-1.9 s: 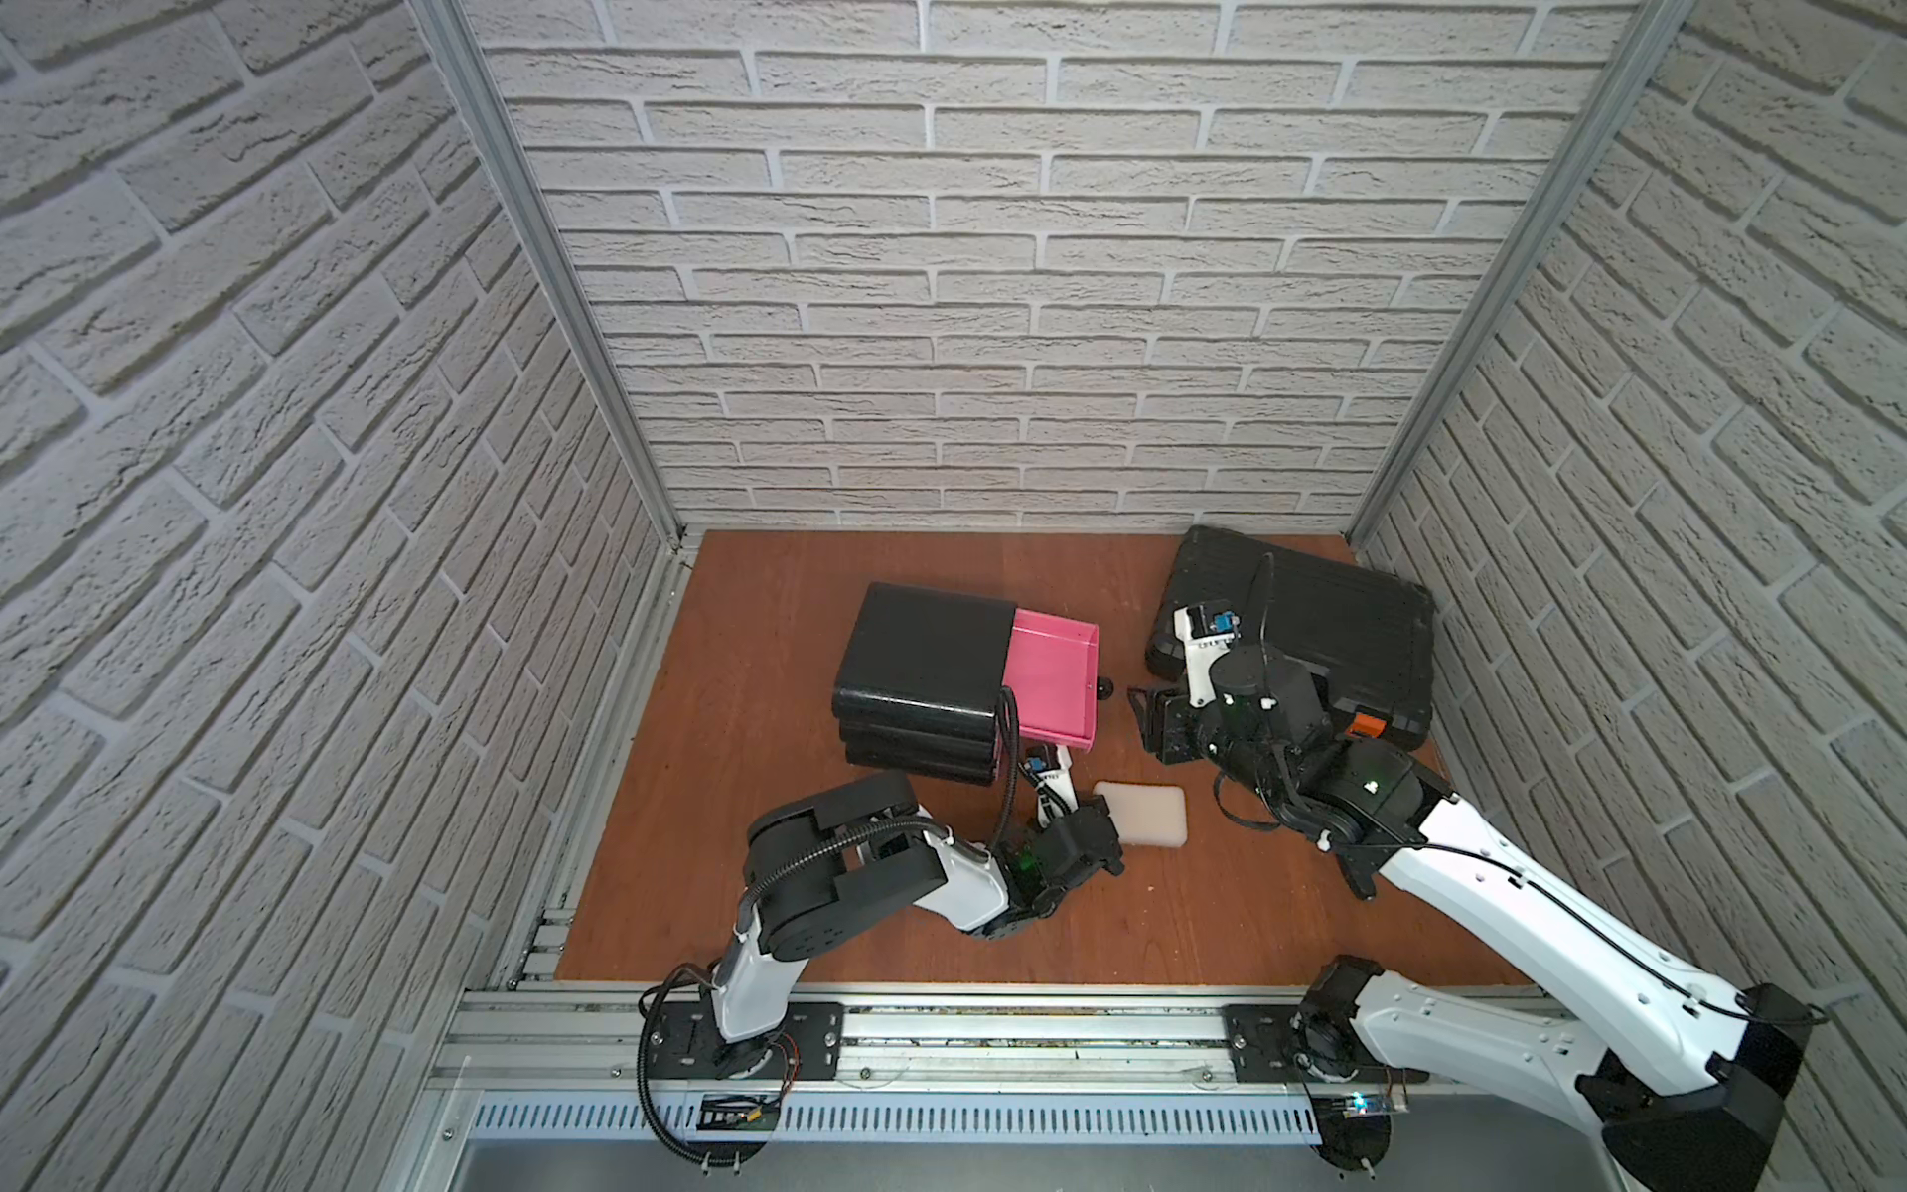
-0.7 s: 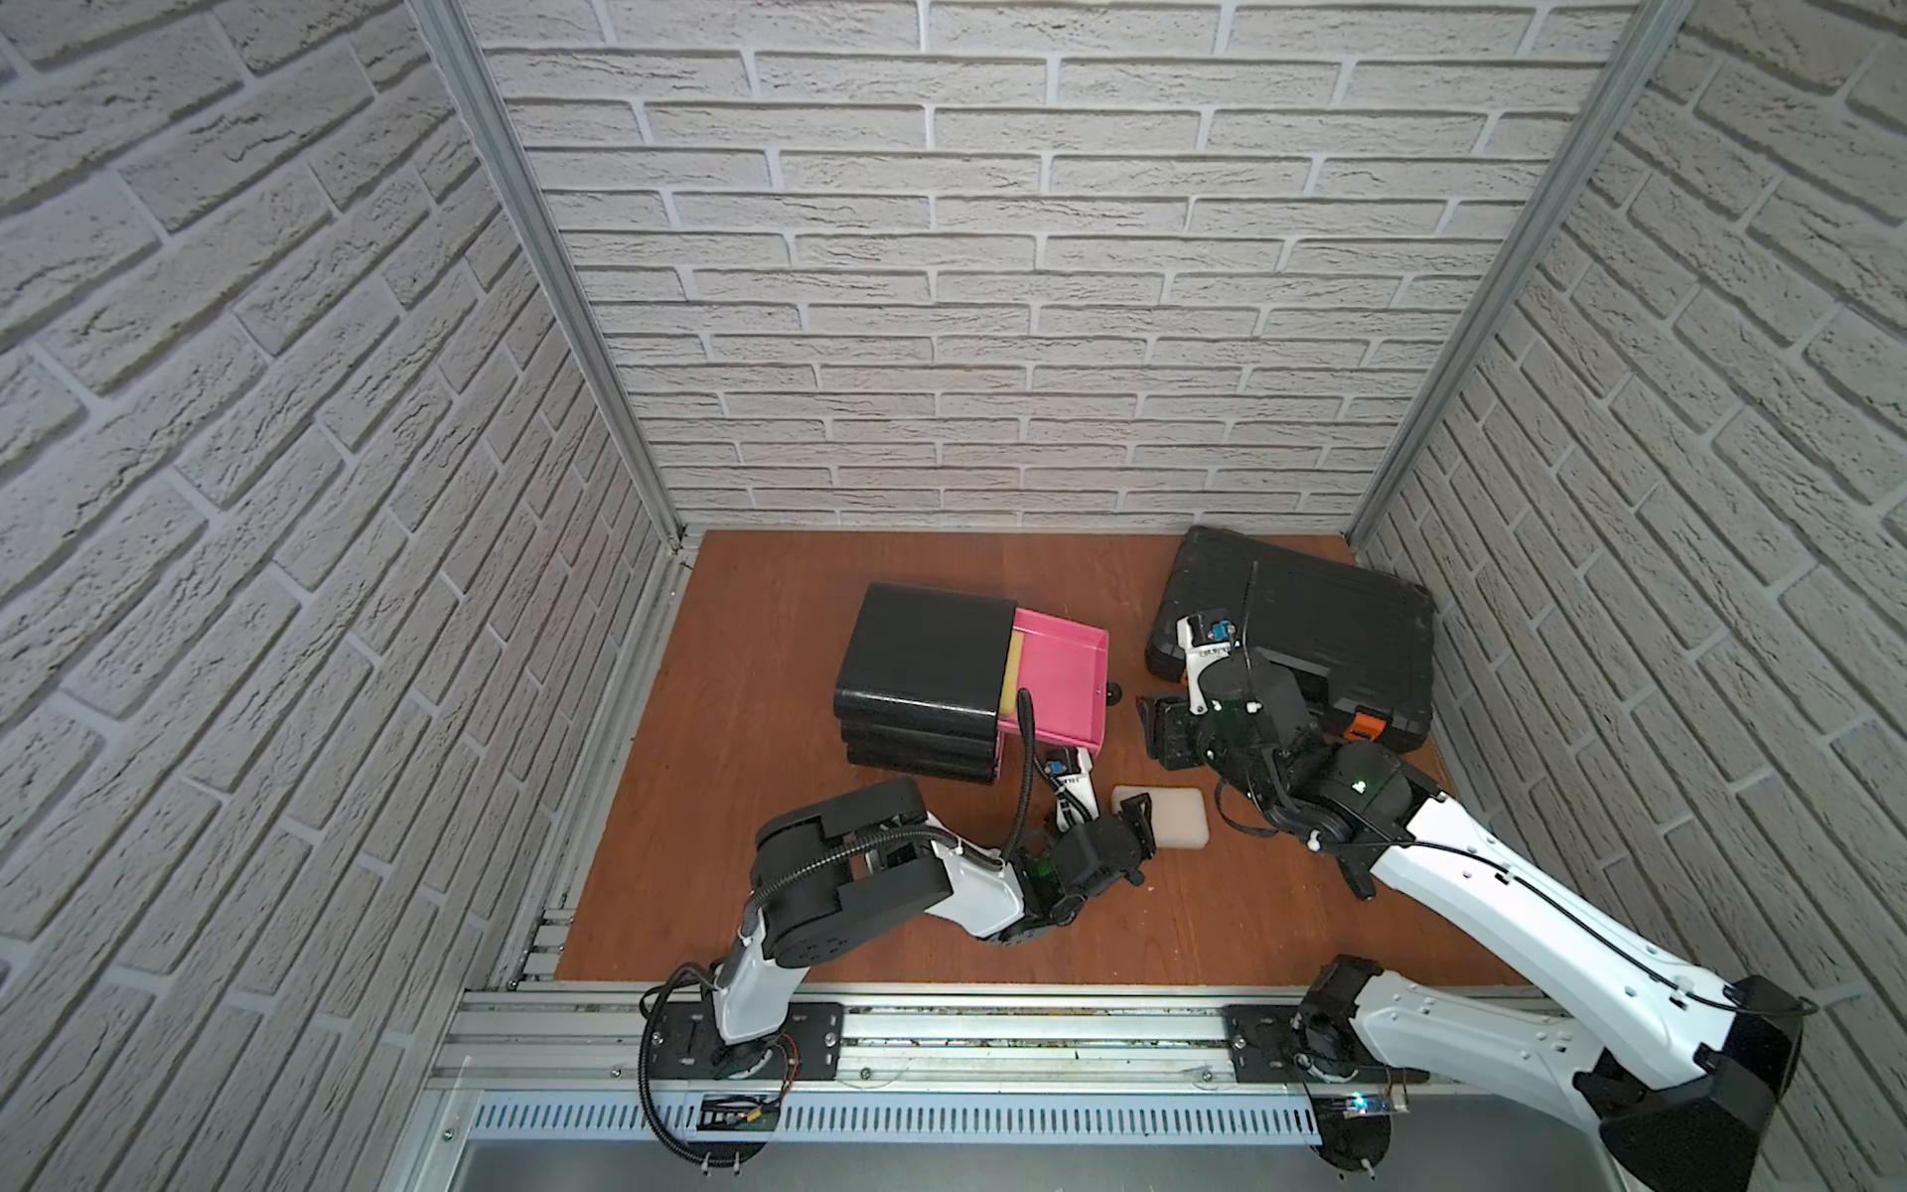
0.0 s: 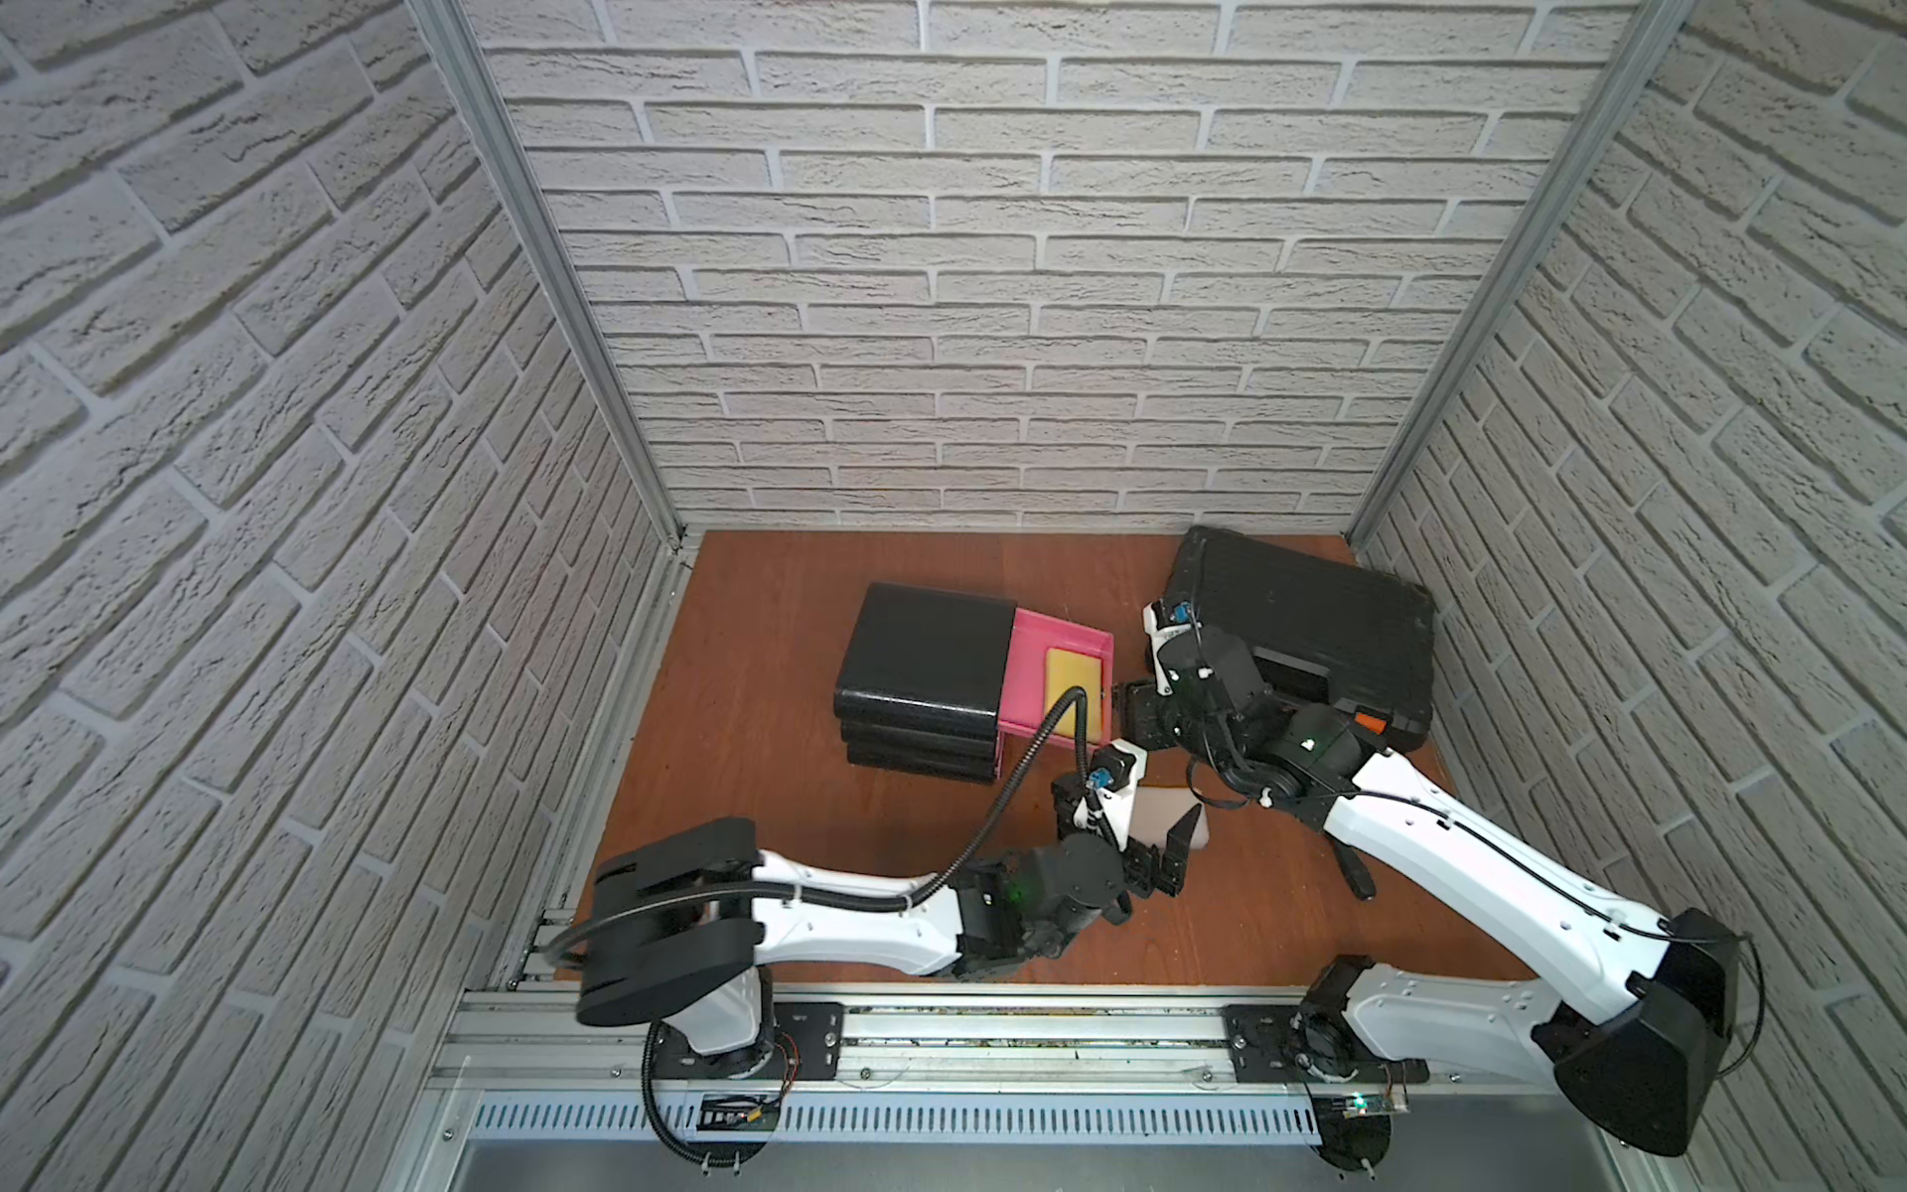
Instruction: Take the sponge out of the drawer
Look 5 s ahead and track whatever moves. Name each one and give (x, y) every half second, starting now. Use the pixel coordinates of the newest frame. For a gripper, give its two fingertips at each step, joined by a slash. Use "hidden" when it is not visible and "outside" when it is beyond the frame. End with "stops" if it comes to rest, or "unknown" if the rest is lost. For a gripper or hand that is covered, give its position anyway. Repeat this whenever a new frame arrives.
bright yellow sponge: (1070, 691) (1073, 694) hidden hidden hidden (1082, 679) (1077, 708) (1071, 730) (1067, 740) (1064, 740) (1076, 783)
robot's left gripper: (1115, 765)/(1196, 806) (947, 679)/(1027, 706) (903, 690)/(979, 707) (889, 692)/(963, 707) (889, 694)/(963, 709) (903, 691)/(972, 699) (982, 690)/(1031, 685) (1034, 695)/(1061, 679) (1054, 705)/(1067, 697) (1058, 699)/(1059, 698) (1044, 704)/(1045, 704)
robot's right gripper: (1116, 690)/(1165, 682) (1069, 663)/(1114, 657) (1040, 697)/(1077, 691) (1033, 691)/(1062, 685) (1050, 685)/(1051, 684) (1073, 680)/(1075, 679) (1088, 723)/(1090, 722) (1078, 747)/(1079, 745) (1073, 751)/(1074, 750) (1073, 748)/(1075, 745) (1088, 719)/(1124, 690)

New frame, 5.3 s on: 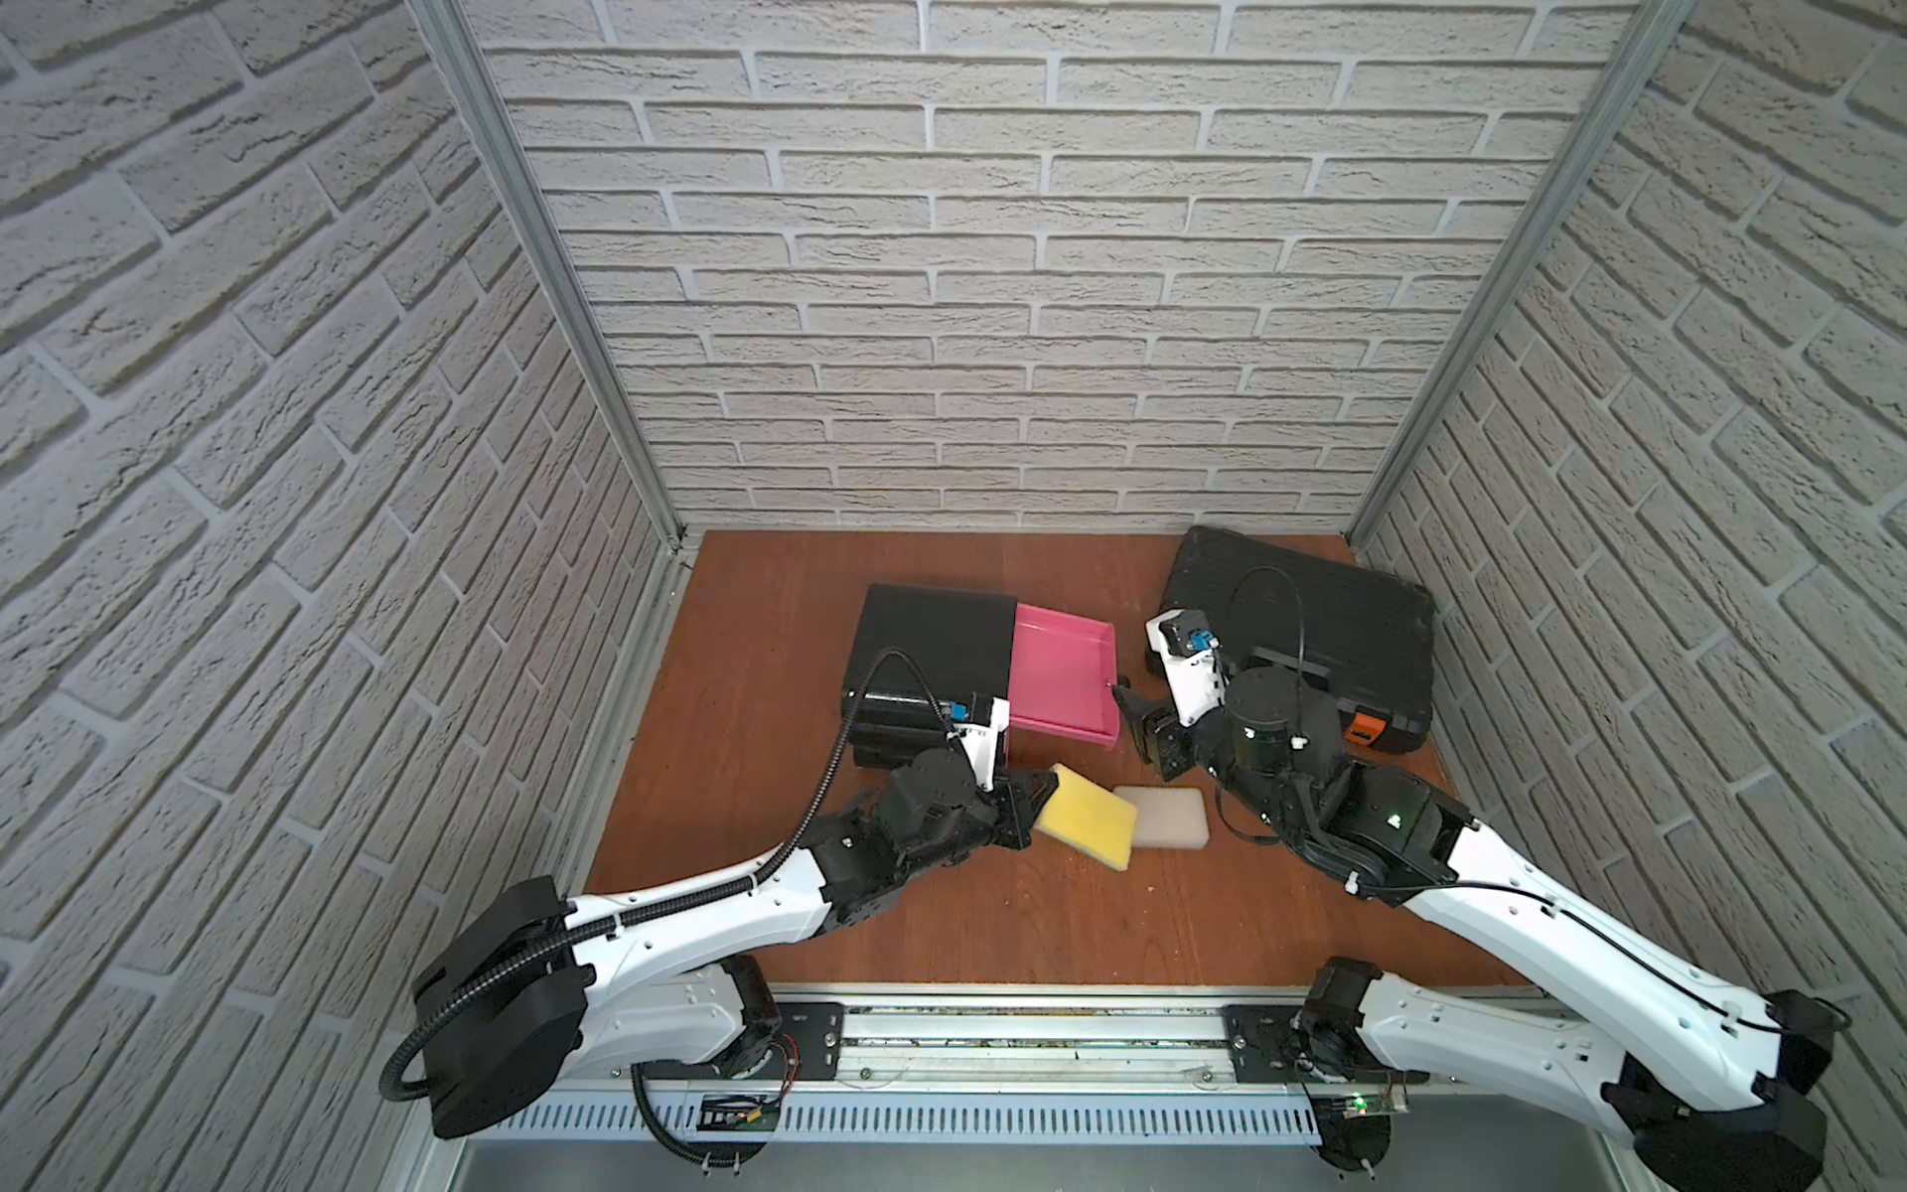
bright yellow sponge: (1085, 817) (1110, 841) (1136, 865) (1158, 885) stops
robot's left gripper: (1053, 778)/(1055, 778) (1073, 843)/(1075, 843) (1091, 861)/(1093, 860) (1112, 869)/(1114, 868) (1121, 869)/(1123, 868) (1121, 869)/(1123, 868) (1112, 876)/(1134, 867) (1103, 880)/(1148, 864) (1110, 836)/(1189, 845) (966, 716)/(1052, 729) (835, 666)/(908, 651)
robot's right gripper: (1114, 689)/(1161, 665) (1119, 695)/(1168, 676) (1147, 698)/(1200, 680) (1155, 703)/(1209, 685) (1162, 702)/(1217, 686) (1159, 703)/(1214, 686) (1159, 703)/(1213, 687) (1160, 703)/(1214, 687) (1175, 703)/(1242, 689) (1168, 701)/(1233, 697) (1120, 706)/(1170, 711)

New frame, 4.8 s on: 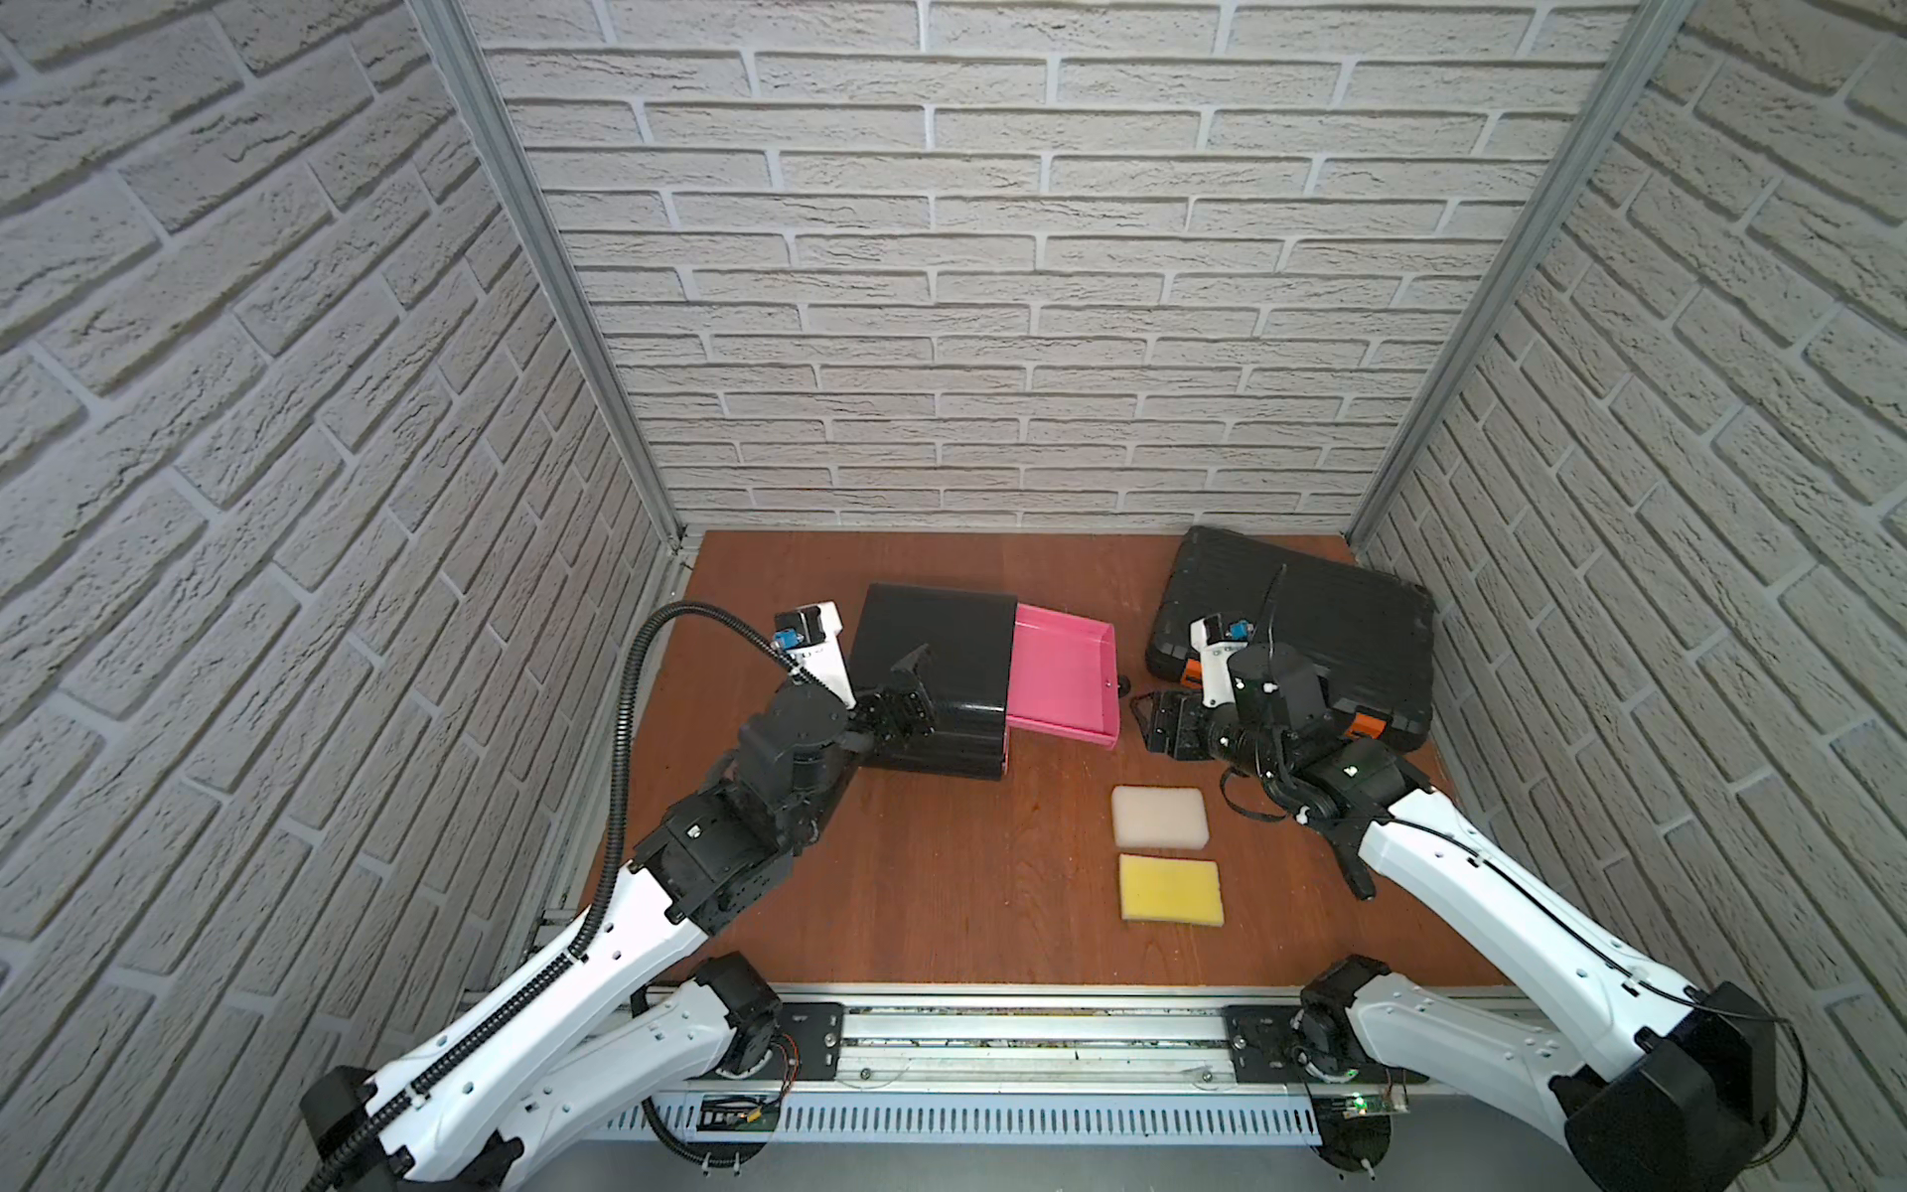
pink drawer: (1064, 673) (1064, 673) (1064, 673) (1064, 673) (1064, 673) (1057, 671) (1045, 668) (1024, 673) (1010, 670) (1007, 670) (989, 668)
robot's right gripper: (1134, 701)/(1189, 702) (1105, 702)/(1147, 711) (1101, 692)/(1134, 705) (1102, 689)/(1123, 710) (1096, 688)/(1115, 713) (1068, 695)/(1087, 718) (1046, 687)/(1074, 703) (1016, 706)/(1055, 716) (1003, 707)/(1049, 715) (1071, 707)/(1131, 708) (1035, 723)/(1091, 723)

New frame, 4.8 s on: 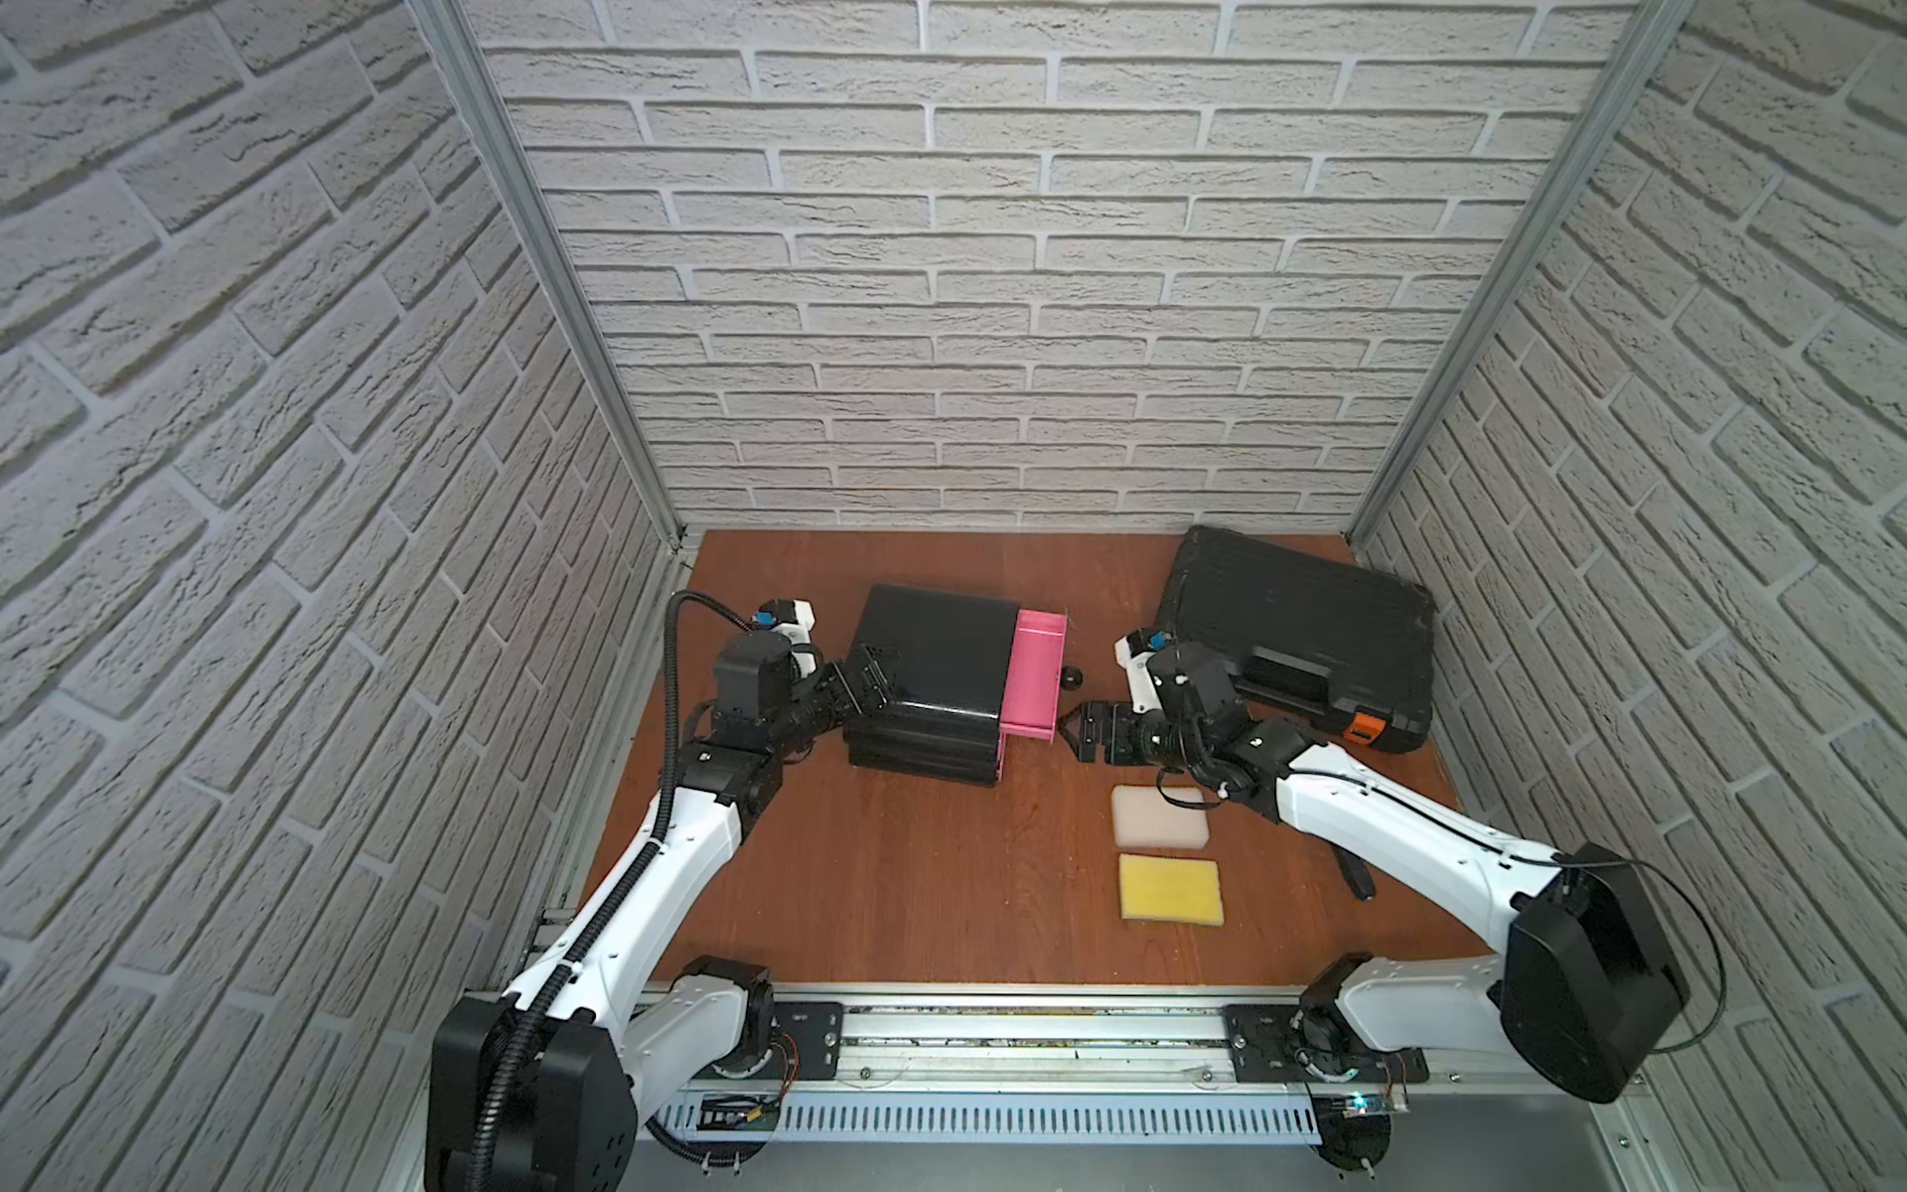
pink drawer: (1007, 670) (962, 665) (959, 665) (959, 665) hidden hidden hidden hidden hidden hidden hidden
pink drawer: hidden hidden hidden hidden hidden hidden (974, 691) (1005, 699) (1039, 705) (1053, 709) (1060, 709)
pale yellow sponge: hidden hidden hidden hidden hidden hidden (998, 703) (1024, 706) (1057, 711) (1071, 715) (1080, 718)
robot's left gripper: (845, 683)/(899, 658) (849, 688)/(903, 662) (837, 687)/(894, 663) (871, 656)/(930, 641) (910, 646)/(963, 635) (918, 636)/(969, 626) stops
robot's right gripper: (1060, 726)/(1121, 727) (1008, 713)/(1060, 713) (1013, 714)/(1065, 710) (1020, 712)/(1055, 715) (1010, 700)/(1026, 712) (1009, 690)/(1016, 697) (1021, 691)/(1026, 696) (1064, 700)/(1072, 706) (1098, 709)/(1106, 716) (1113, 713)/(1122, 719) (1119, 717)/(1130, 724)

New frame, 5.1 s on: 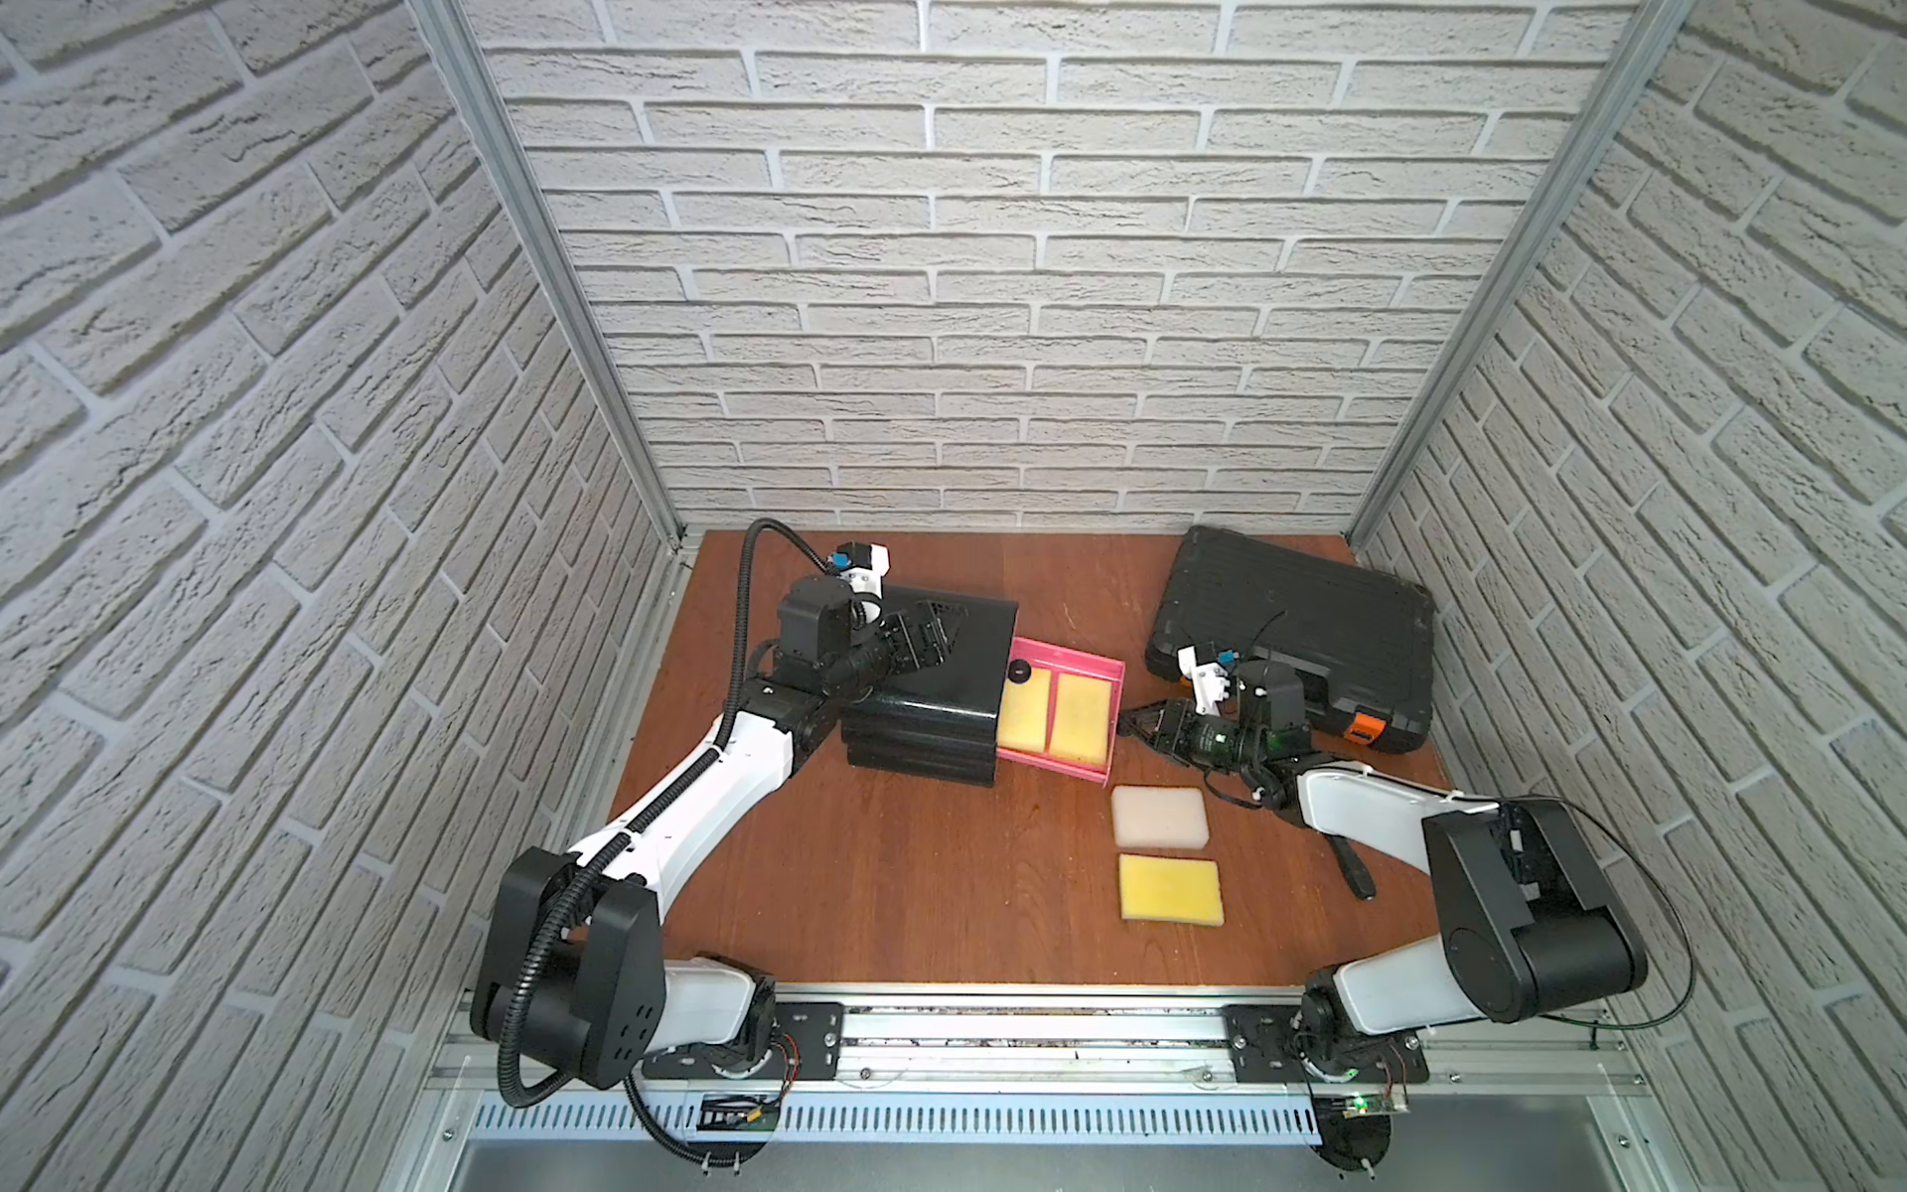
pale yellow sponge: (1025, 709) (1034, 712) (1034, 712) (1034, 712) (1034, 712) (1034, 709) (1034, 707) (1030, 703) (1032, 707) (1057, 723) (1083, 730)
robot's left gripper: (913, 627)/(965, 614) (911, 627)/(965, 614) (931, 654)/(999, 658) (941, 681)/(1012, 700) (919, 692)/(993, 710) (915, 694)/(988, 713) (915, 694)/(989, 711) (914, 696)/(987, 712) (912, 695)/(985, 710) (927, 698)/(997, 711) (935, 680)/(1003, 689)
robot's right gripper: (1120, 717)/(1131, 724) (1125, 723)/(1134, 728) (1127, 714)/(1147, 723) (1083, 714)/(1109, 716) (1068, 737)/(1097, 736) (1059, 727)/(1088, 726) (1057, 722)/(1087, 722) (1061, 717)/(1077, 718) (1066, 715)/(1068, 715) (1078, 701)/(1080, 701) (1096, 705)/(1097, 705)

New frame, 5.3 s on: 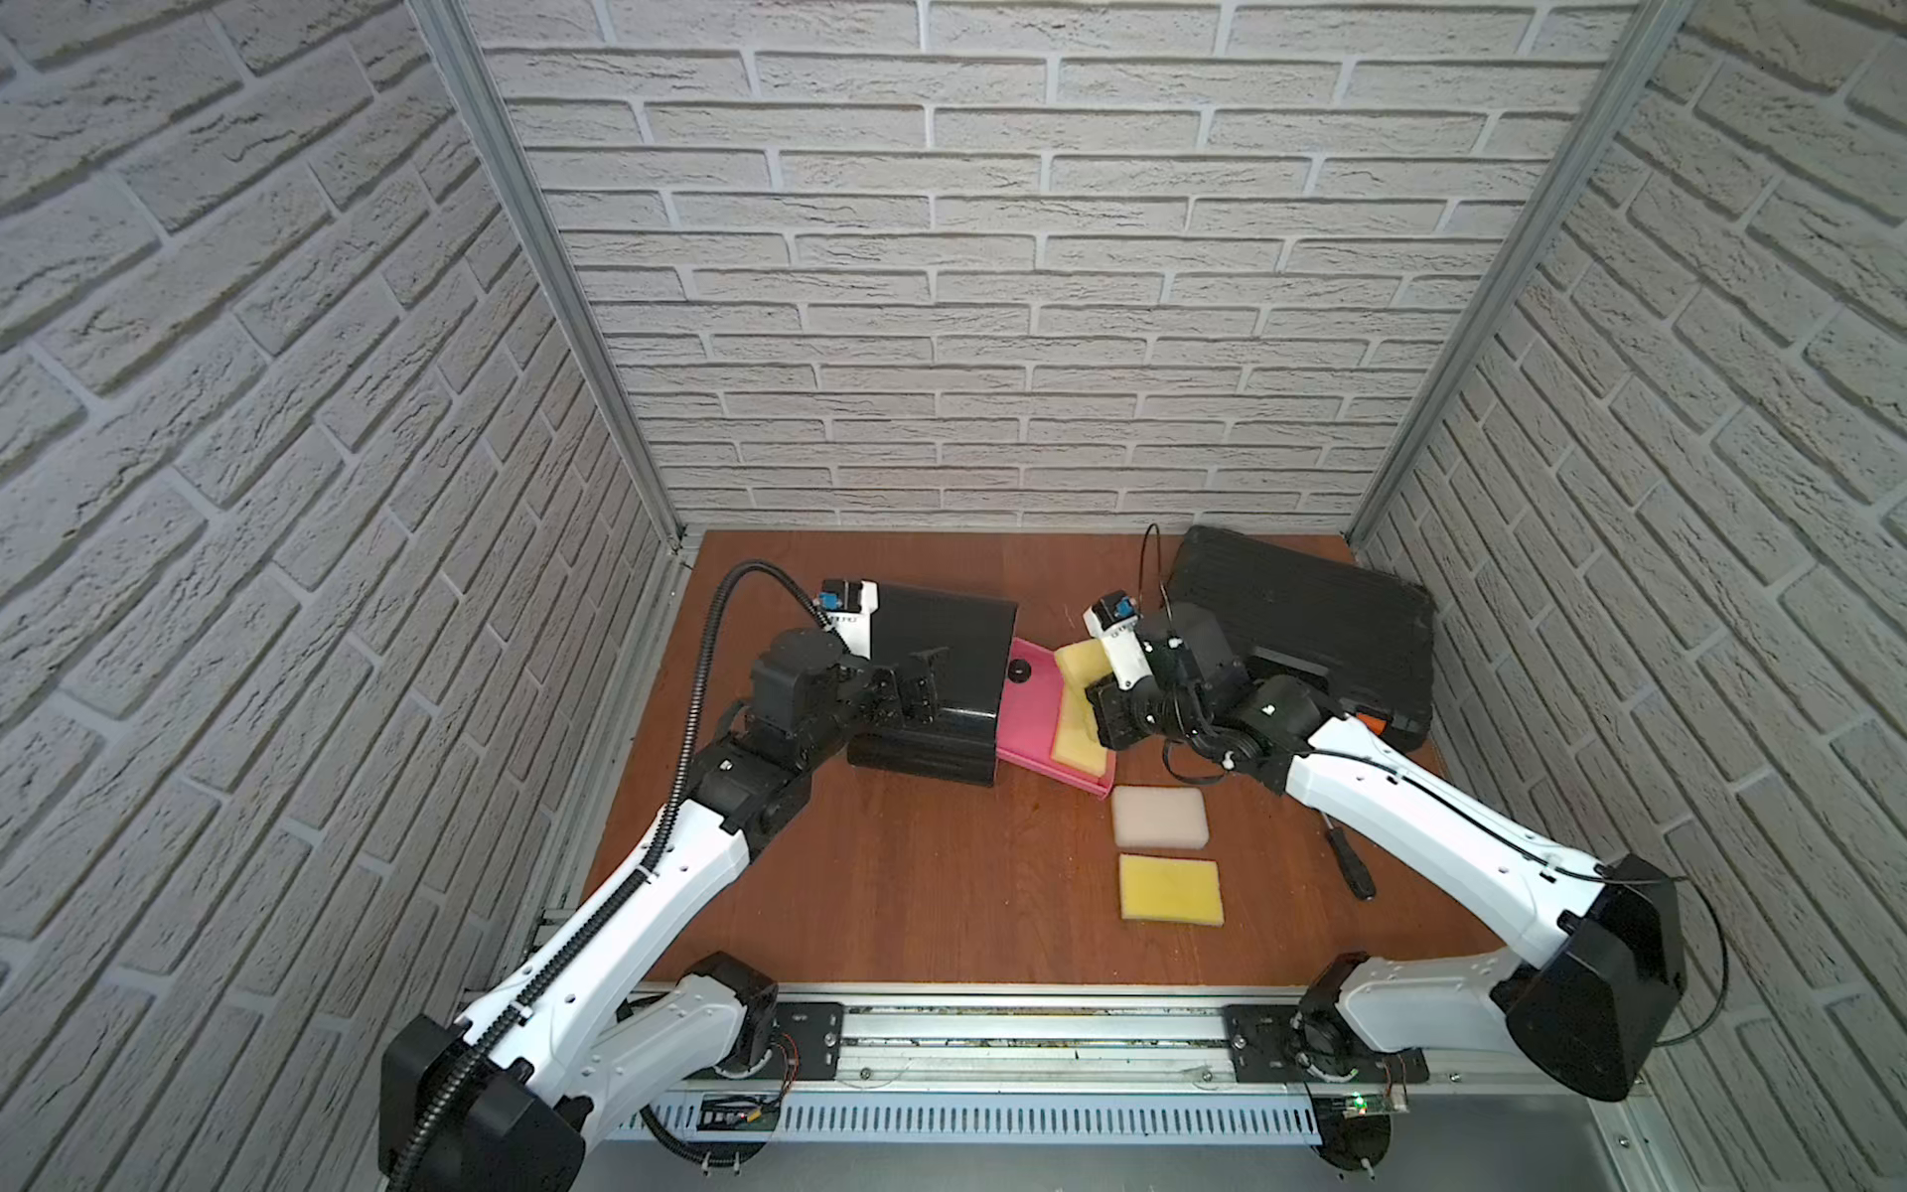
pale yellow sponge: (1088, 682) (1082, 691) (1066, 698) (1049, 704) (1039, 709) (1032, 714) (1033, 717) (1039, 744) (1041, 797) (1038, 818) (1043, 819)
robot's left gripper: (876, 648)/(947, 654) (849, 596)/(922, 600) (913, 611)/(973, 606) (952, 635)/(1002, 633) (988, 677)/(1020, 671) (1005, 682)/(1030, 677) (1032, 693)/(1036, 693) (1023, 697)/(1025, 697) (1009, 781)/(1011, 781) (1013, 810)/(1015, 809) (1018, 801)/(1024, 799)
robot's right gripper: (1088, 694)/(1089, 693) (1082, 702)/(1083, 701) (1068, 704)/(1068, 703) (1053, 720)/(1054, 719) (1044, 735)/(1045, 733) (1034, 728)/(1035, 727) (1042, 733)/(1043, 732) (1044, 724)/(1063, 697) (1086, 704)/(1114, 680) (1097, 715)/(1128, 693) (1105, 717)/(1136, 696)

